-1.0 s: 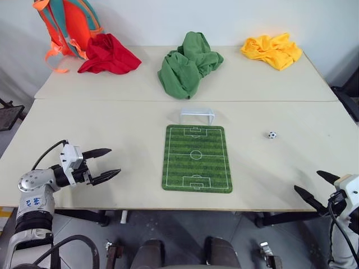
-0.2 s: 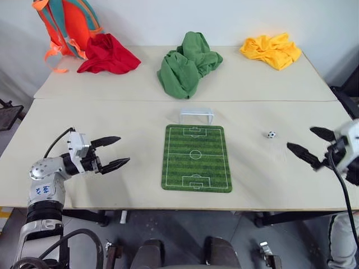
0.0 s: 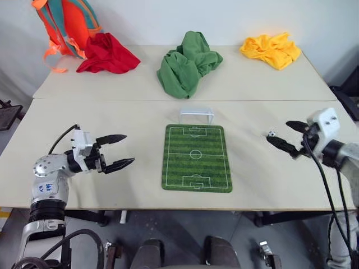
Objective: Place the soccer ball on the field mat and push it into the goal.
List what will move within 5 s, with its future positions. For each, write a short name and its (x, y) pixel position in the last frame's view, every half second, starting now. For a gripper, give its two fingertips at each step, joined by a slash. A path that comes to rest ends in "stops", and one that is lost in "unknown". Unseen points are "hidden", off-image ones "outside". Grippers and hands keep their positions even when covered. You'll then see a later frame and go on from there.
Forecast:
small soccer ball: (271, 134) (272, 134) (263, 136) (235, 150) (207, 165) (192, 178) (192, 180) (193, 180) (195, 180) (197, 161) (199, 131)
left gripper: (127, 136)/(135, 159) (125, 146)/(133, 170) (122, 147)/(130, 172) (125, 153)/(131, 178) (128, 159)/(133, 184) (130, 164)/(134, 190) (130, 167)/(134, 194) (132, 163)/(136, 190) (133, 162)/(137, 190) (134, 159)/(138, 186) (134, 155)/(139, 181)
right gripper: (286, 123)/(266, 137) (273, 123)/(255, 134) (267, 131)/(251, 141) (236, 146)/(226, 156) (204, 161)/(201, 171) (187, 174)/(188, 185) (187, 175)/(187, 190) (187, 173)/(188, 189) (194, 183)/(194, 188) (201, 167)/(201, 170) (208, 131)/(208, 134)

